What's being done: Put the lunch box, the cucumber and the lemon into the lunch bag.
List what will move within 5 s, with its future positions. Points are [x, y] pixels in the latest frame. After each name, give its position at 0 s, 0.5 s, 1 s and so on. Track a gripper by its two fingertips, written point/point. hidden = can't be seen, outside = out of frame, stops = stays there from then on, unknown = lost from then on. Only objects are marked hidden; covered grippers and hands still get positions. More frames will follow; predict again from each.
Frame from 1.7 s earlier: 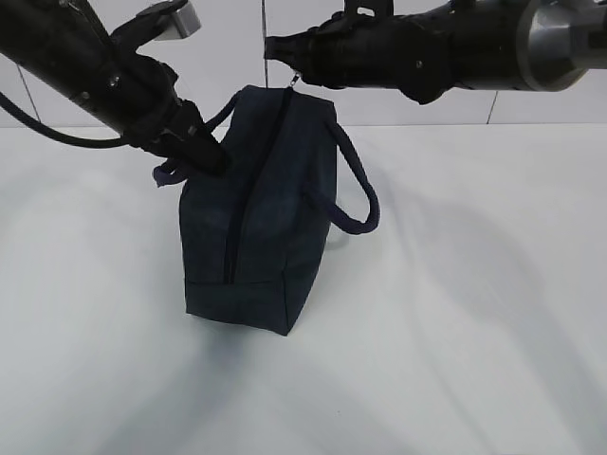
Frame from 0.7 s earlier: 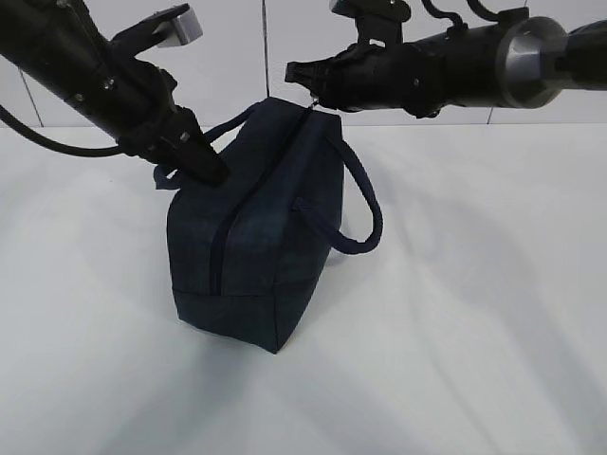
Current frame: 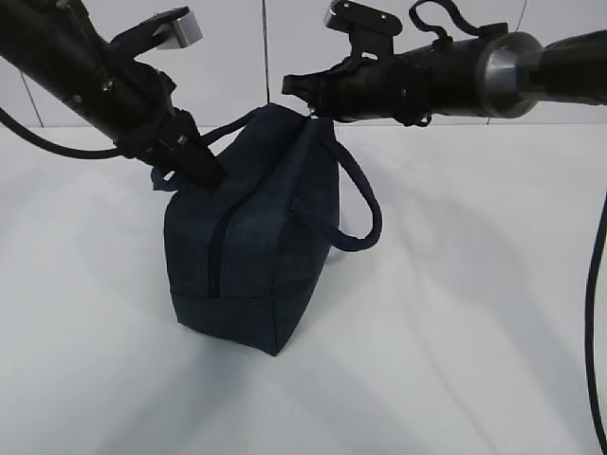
dark blue lunch bag: [254, 227] [256, 225] [258, 223] [259, 222] [258, 222] [255, 225] [252, 229] [250, 232] [249, 235] stops
robot's left gripper: [221, 183]/[222, 183] [220, 187]/[221, 187] [221, 156]/[239, 160] [234, 105]/[254, 108] [264, 139]/[281, 141] [277, 146]/[277, 146] [273, 157]/[273, 157] [268, 160]/[268, 160] [266, 162]/[266, 162] stops
robot's right gripper: [319, 103]/[319, 103] [322, 112]/[322, 112] [328, 91]/[328, 91] [328, 91]/[328, 91] [328, 91]/[328, 91] [328, 91]/[328, 91] [336, 116]/[336, 116] [335, 131]/[335, 131] [336, 145]/[336, 145] [337, 152]/[337, 152] [338, 154]/[338, 154]

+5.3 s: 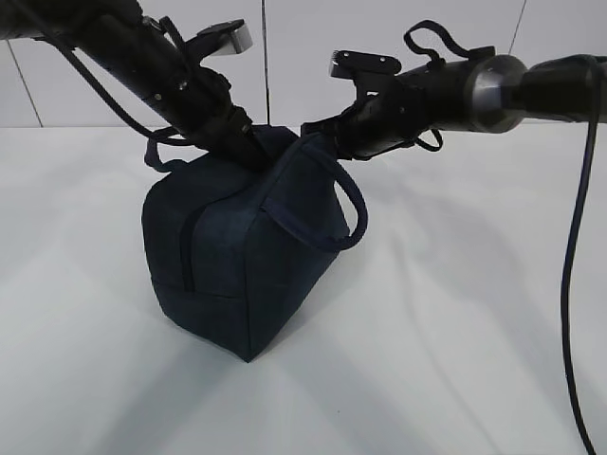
robot's left gripper: [263, 165]/[263, 165] [263, 166]/[263, 166] [263, 165]/[263, 165] [255, 163]/[259, 163] [242, 142]/[260, 144] [223, 144]/[247, 148] [201, 133]/[222, 137] [128, 76]/[158, 79] outside outside outside
robot's right gripper: [340, 151]/[340, 151] [339, 150]/[348, 149] [351, 143]/[367, 141] [378, 118]/[396, 114] [390, 123]/[408, 118] [408, 49]/[429, 45] [458, 28]/[483, 23] outside outside outside outside

